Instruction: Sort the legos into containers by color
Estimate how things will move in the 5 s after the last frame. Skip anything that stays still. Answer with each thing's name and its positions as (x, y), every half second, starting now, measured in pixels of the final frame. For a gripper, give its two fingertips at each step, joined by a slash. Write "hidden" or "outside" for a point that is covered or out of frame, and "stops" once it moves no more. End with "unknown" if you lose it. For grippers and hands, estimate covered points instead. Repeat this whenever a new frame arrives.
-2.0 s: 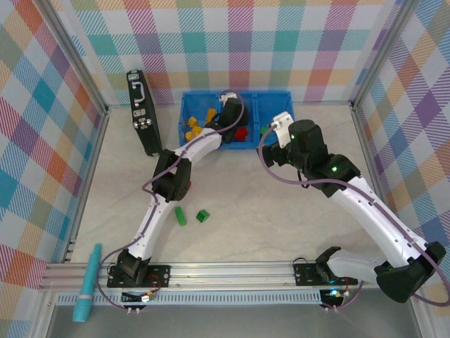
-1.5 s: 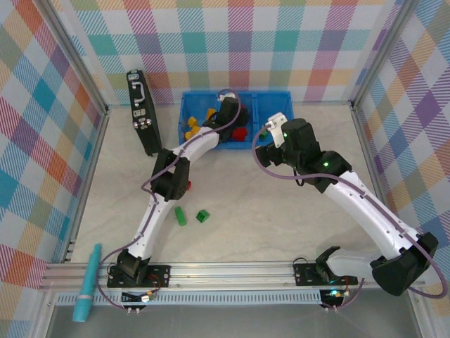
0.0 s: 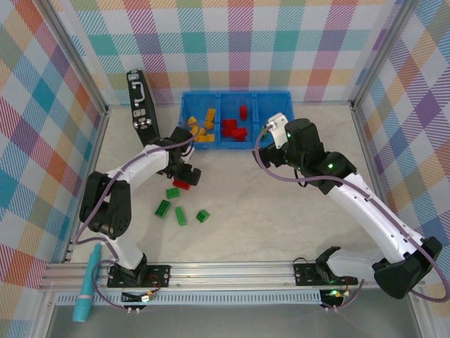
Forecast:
robot's left gripper: (169, 173)/(192, 181) (174, 179)/(194, 186) (177, 181)/(193, 186) (179, 182)/(193, 185) (201, 137)/(216, 139) (222, 120)/(235, 120) (228, 115)/(242, 113) (233, 121)/(246, 119) (233, 126)/(249, 124) stops

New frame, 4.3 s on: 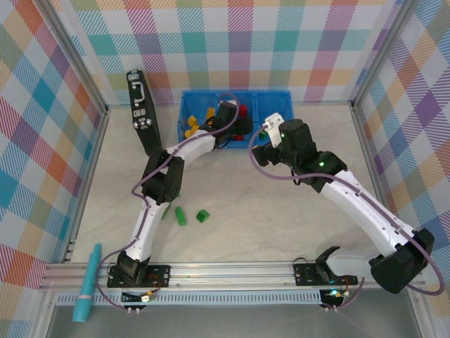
robot's left gripper: (233, 125)/(249, 123) (233, 124)/(251, 123) (234, 124)/(251, 123) (239, 126)/(251, 125) (247, 122)/(248, 122) (222, 131)/(227, 132) (192, 207)/(206, 215) (193, 212)/(210, 222) (196, 211)/(209, 219) (203, 210)/(210, 214) (239, 173)/(245, 176)
robot's right gripper: (258, 147)/(283, 132) (260, 146)/(286, 130) (261, 148)/(286, 132) (262, 147)/(288, 132) (263, 147)/(290, 132) (263, 148)/(290, 132) (259, 151)/(284, 136) (258, 150)/(283, 135) (261, 149)/(287, 134) (262, 150)/(288, 134) (266, 147)/(292, 132)

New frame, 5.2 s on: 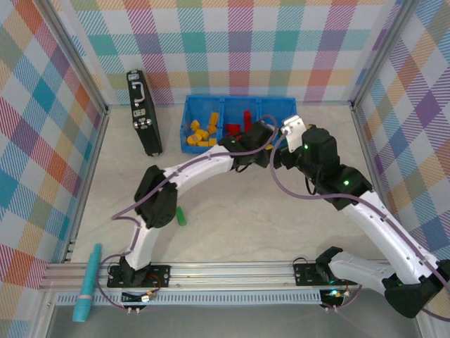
green short lego brick: hidden hidden (173, 193) hidden hidden hidden hidden hidden hidden hidden (273, 128)
robot's left gripper: (261, 152)/(268, 155) (266, 134)/(278, 138) (247, 135)/(260, 141) (168, 176)/(189, 177) (159, 192)/(181, 189) (167, 196)/(183, 193) (177, 190)/(188, 188) (246, 132)/(256, 132) (269, 125)/(280, 123) (264, 122)/(277, 120) (167, 103)/(185, 100)
robot's right gripper: (270, 145)/(298, 130) (273, 146)/(302, 131) (273, 146)/(301, 131) (268, 147)/(295, 132) (265, 149)/(291, 134) (264, 149)/(290, 135) (264, 149)/(290, 135) (270, 165)/(296, 153) (263, 192)/(287, 185) (253, 196)/(275, 188) (211, 214)/(231, 204)

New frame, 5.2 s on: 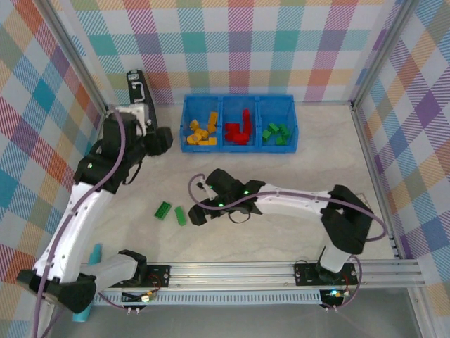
green narrow lego brick: (181, 216) (181, 216) hidden hidden hidden hidden (277, 137) (278, 137) (278, 137) hidden hidden
robot's left gripper: (144, 133)/(166, 131) (103, 175)/(135, 173) (98, 179)/(132, 178) (99, 171)/(135, 174) (106, 164)/(141, 173) (99, 157)/(136, 172) (106, 155)/(141, 171) (99, 156)/(135, 173) (83, 169)/(121, 187) (69, 172)/(108, 190) (60, 171)/(100, 187)
robot's right gripper: (193, 217)/(212, 206) (172, 217)/(190, 205) (182, 220)/(192, 212) (192, 213)/(197, 209) (249, 133)/(255, 131) (269, 127)/(276, 126) (267, 127)/(277, 125) (186, 171)/(207, 171) (153, 197)/(175, 202) (160, 209)/(177, 211) (171, 210)/(178, 210)

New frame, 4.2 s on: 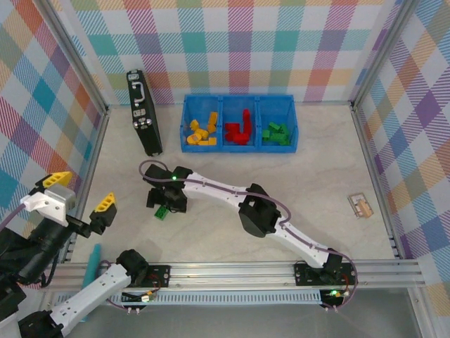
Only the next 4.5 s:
green wide lego brick: (162, 211) hidden hidden hidden (271, 132) stops
robot's left gripper: (75, 172)/(113, 191) (65, 172)/(105, 189) (73, 162)/(112, 180) (128, 137)/(163, 157) (154, 123)/(188, 141) (166, 121)/(199, 135) (136, 152)/(169, 156) (123, 176)/(150, 171) (139, 163)/(163, 161) (139, 170)/(163, 167)
robot's right gripper: (154, 206)/(175, 210) (166, 211)/(177, 211) (196, 209)/(203, 208) (264, 133)/(272, 133) (279, 125)/(285, 125) (271, 121)/(282, 120) (274, 119)/(296, 116) (294, 158)/(321, 155) (296, 169)/(323, 168) (296, 171)/(320, 170)

